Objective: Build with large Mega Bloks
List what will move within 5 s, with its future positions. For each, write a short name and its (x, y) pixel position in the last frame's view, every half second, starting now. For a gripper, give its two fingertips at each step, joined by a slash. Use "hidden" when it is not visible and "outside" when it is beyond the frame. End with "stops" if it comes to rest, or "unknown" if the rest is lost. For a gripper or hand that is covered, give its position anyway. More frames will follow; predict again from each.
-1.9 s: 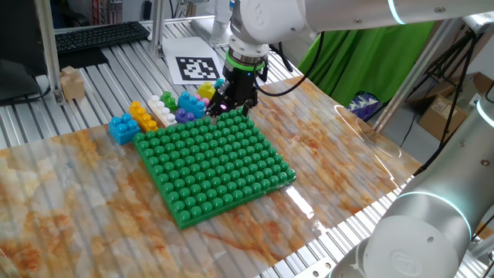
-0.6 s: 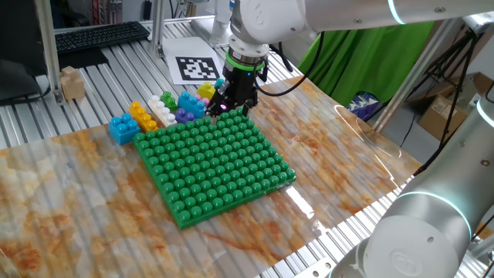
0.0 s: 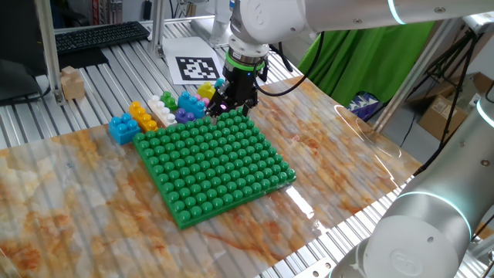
gripper: (213, 123)/(243, 114) (213, 123)/(243, 114) (215, 123)/(240, 118) (222, 124)/(231, 122) (227, 123)/(227, 123) (226, 124)/(226, 124) (220, 125)/(220, 125) (221, 125)/(221, 125) (221, 124)/(221, 124) (222, 119)/(222, 119) (223, 120)/(223, 120)

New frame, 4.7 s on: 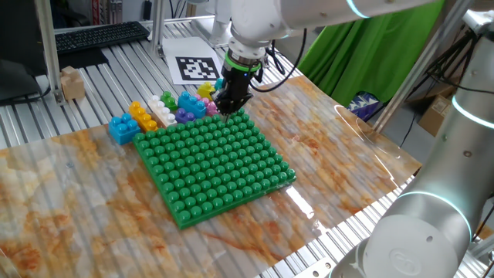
gripper: (224, 120)/(224, 120) (223, 119)/(223, 119) (223, 119)/(223, 119) (224, 120)/(224, 120) (223, 119)/(223, 119) (216, 104)/(224, 103) (209, 87)/(219, 85) (211, 76)/(221, 74) (214, 70)/(223, 67) (218, 76)/(227, 73) (219, 74)/(223, 73)

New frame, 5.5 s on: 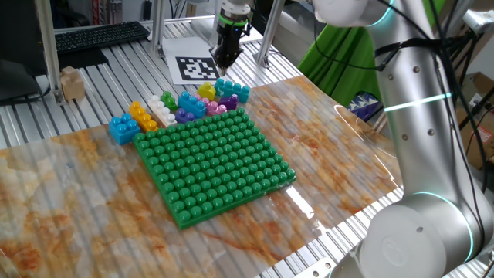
gripper: (222, 75)/(222, 75) (222, 74)/(222, 74) (220, 75)/(224, 73) (220, 77)/(232, 71) (221, 78)/(236, 71) (221, 80)/(237, 73) (223, 84)/(238, 77) (221, 88)/(236, 81) (222, 91)/(235, 84) (224, 90)/(234, 85) (227, 89)/(232, 86)

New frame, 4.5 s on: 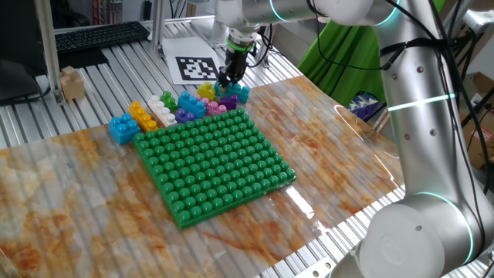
long turquoise block: (232, 90) (232, 88) (231, 85) (229, 81) (226, 72) (218, 70) (217, 77) (218, 88) (218, 92) stops
gripper: (223, 91)/(233, 85) (227, 89)/(232, 87) (228, 86)/(233, 84) (226, 77)/(232, 75) (223, 70)/(229, 68) (215, 67)/(222, 65) (212, 72)/(219, 70) (213, 81)/(220, 79) (214, 91)/(221, 89) stops

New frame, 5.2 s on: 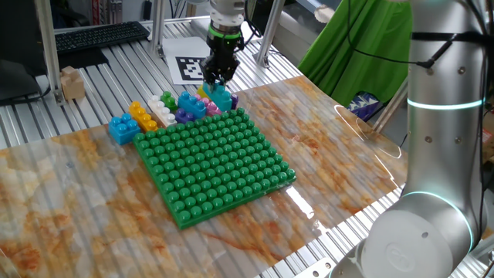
long turquoise block: (218, 95) (221, 97) (225, 104) (229, 113) (230, 120) (230, 125) (229, 127) (228, 128) stops
gripper: (212, 90)/(219, 89) (214, 91)/(222, 89) (222, 99)/(229, 97) (224, 109)/(231, 107) (225, 115)/(233, 114) (225, 119)/(232, 117) (224, 122)/(231, 120) (223, 122)/(231, 120) (223, 122)/(231, 121) stops

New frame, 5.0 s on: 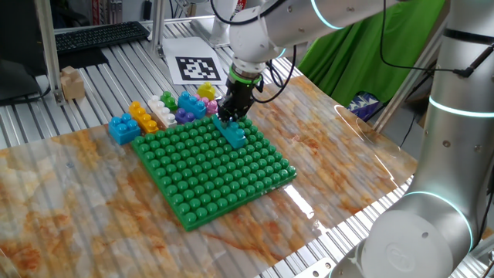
gripper: (224, 126)/(232, 124) (224, 130)/(231, 128) (224, 130)/(231, 129) (224, 131)/(231, 129) (222, 132)/(231, 130) (218, 129)/(238, 125) (222, 122)/(243, 117) (229, 120)/(240, 117) (231, 121)/(232, 121) stops

